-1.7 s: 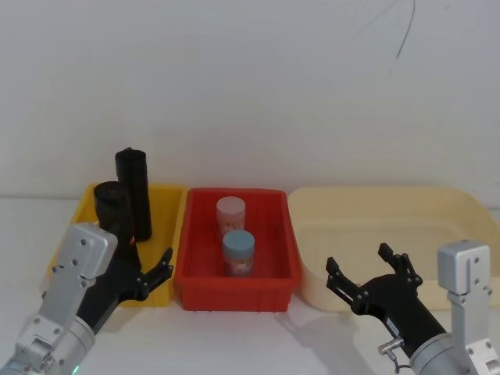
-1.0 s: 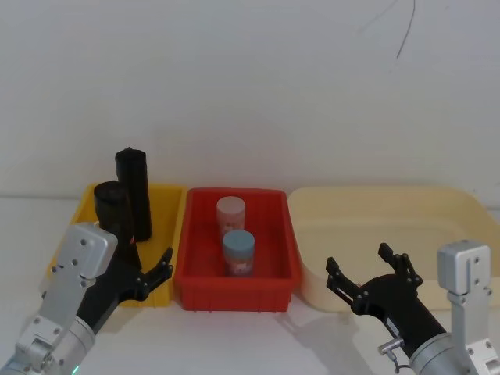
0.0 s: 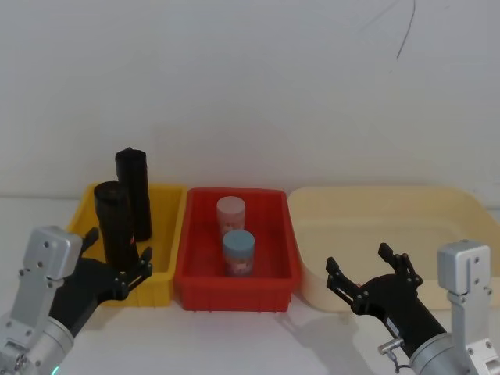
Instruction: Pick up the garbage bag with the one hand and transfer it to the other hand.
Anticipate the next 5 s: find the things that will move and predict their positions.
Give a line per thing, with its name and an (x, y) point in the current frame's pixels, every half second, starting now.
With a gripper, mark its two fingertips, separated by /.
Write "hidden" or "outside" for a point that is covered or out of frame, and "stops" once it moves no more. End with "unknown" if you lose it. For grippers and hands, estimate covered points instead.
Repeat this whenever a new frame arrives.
black garbage bag roll: (117, 228) (117, 228) (117, 228) (117, 228) (115, 227) (112, 224) (110, 208) (130, 187) (184, 194) (223, 213) (257, 234)
robot's left gripper: (97, 229)/(148, 250) (82, 220)/(133, 238) (73, 208)/(124, 225) (79, 199)/(128, 216) (88, 191)/(133, 207) (102, 191)/(130, 200) (101, 174)/(125, 183) (122, 143)/(147, 154) (178, 150)/(201, 164) (248, 183)/(269, 200) (265, 196)/(286, 213)

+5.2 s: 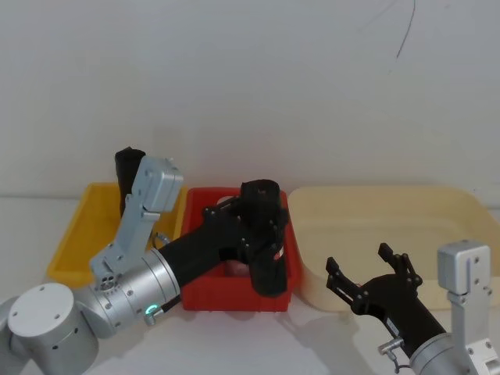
black garbage bag roll: (264, 238) (265, 237) (265, 237) (265, 237) (265, 237) (265, 237) (265, 237) (265, 237) (265, 236) (286, 224) (312, 209)
robot's left gripper: (266, 196)/(286, 212) (266, 195)/(286, 211) (266, 195)/(286, 211) (266, 195)/(286, 211) (266, 195)/(286, 211) (266, 195)/(286, 211) (266, 195)/(286, 211) (266, 195)/(286, 211) (266, 195)/(286, 211) (259, 190)/(294, 217) (256, 189)/(296, 219)
robot's right gripper: (329, 263)/(379, 248) (316, 269)/(364, 248) (281, 288)/(325, 256) (253, 302)/(292, 264) (256, 299)/(295, 262) (253, 292)/(291, 256) (244, 280)/(281, 244) (241, 269)/(272, 239) (250, 255)/(268, 240) (255, 248)/(274, 233) (293, 230)/(311, 217)

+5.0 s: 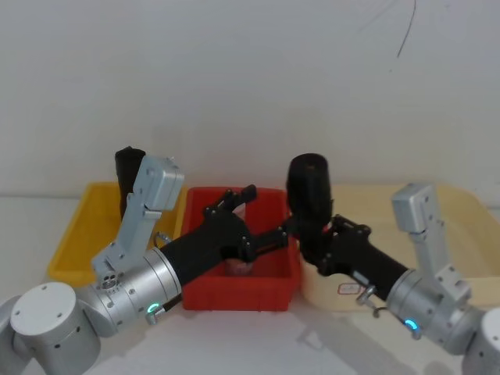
black garbage bag roll: (312, 209) (366, 197) (412, 203) (407, 227) (405, 236) (408, 239) stops
robot's left gripper: (256, 189)/(296, 219) (256, 188)/(296, 219) (256, 188)/(296, 219) (256, 188)/(296, 219) (253, 187)/(293, 217) (211, 182)/(253, 208) (168, 187)/(212, 210) (153, 190)/(198, 212) (149, 191)/(194, 213) stops
robot's right gripper: (293, 230)/(311, 217) (360, 211)/(378, 199) (398, 205)/(417, 194) (402, 202)/(439, 182) (378, 182)/(418, 155) (321, 202)/(358, 171) (281, 219)/(313, 186) (249, 235)/(277, 200) (227, 245)/(251, 212) (222, 244)/(246, 212) (219, 247)/(242, 216)

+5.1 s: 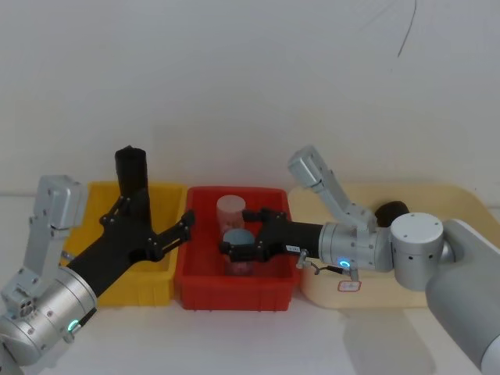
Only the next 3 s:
small jar with blue lid: (238, 253) (240, 252) (241, 250) (248, 228) (295, 191) (342, 215) (357, 233)
robot's right gripper: (219, 248)/(242, 217) (222, 251)/(244, 223) (228, 250)/(242, 230) (238, 221)/(253, 202) (286, 183)/(305, 164) (333, 208)/(353, 191) (340, 218)/(372, 193)

